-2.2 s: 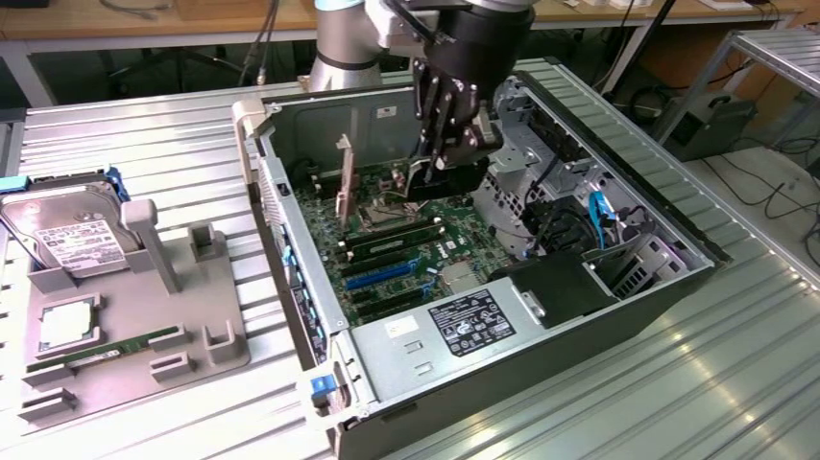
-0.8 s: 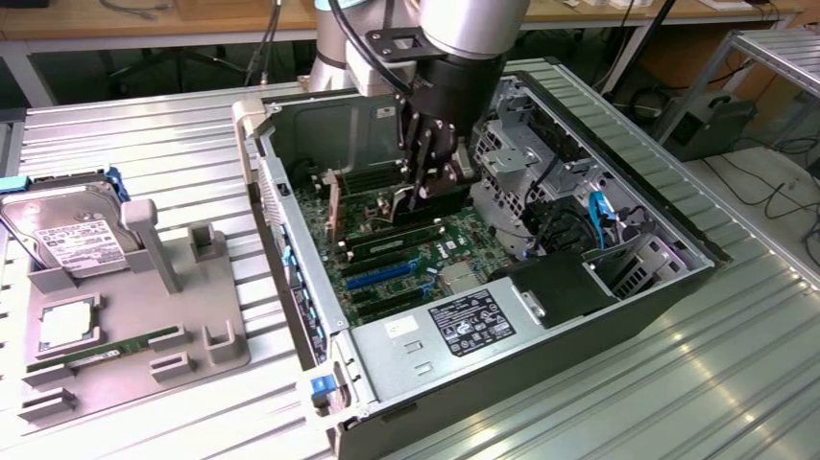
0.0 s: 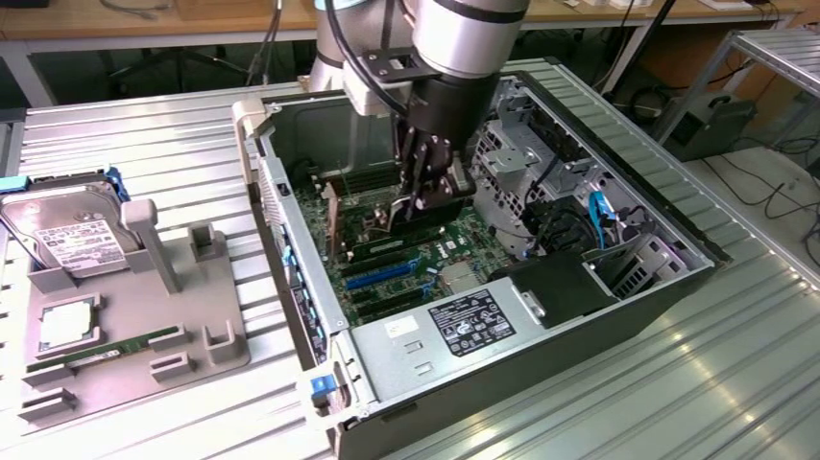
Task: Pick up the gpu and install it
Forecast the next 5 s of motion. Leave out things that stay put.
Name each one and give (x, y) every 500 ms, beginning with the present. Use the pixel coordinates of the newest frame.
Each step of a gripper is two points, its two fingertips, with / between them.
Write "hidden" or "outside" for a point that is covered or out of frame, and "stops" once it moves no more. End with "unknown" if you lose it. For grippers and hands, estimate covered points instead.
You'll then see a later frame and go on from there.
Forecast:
graphics card: (396, 224) (393, 227) (391, 231) (388, 235) (387, 236) (386, 237) (384, 239) (383, 243) (381, 247) (379, 252) (378, 254)
gripper: (409, 203)/(415, 214) (405, 211)/(411, 222) (401, 217)/(407, 228) (398, 223)/(404, 234) (397, 224)/(404, 235) (397, 225)/(403, 236) (396, 226)/(402, 237) (395, 228)/(401, 239) (393, 232)/(399, 243) stops

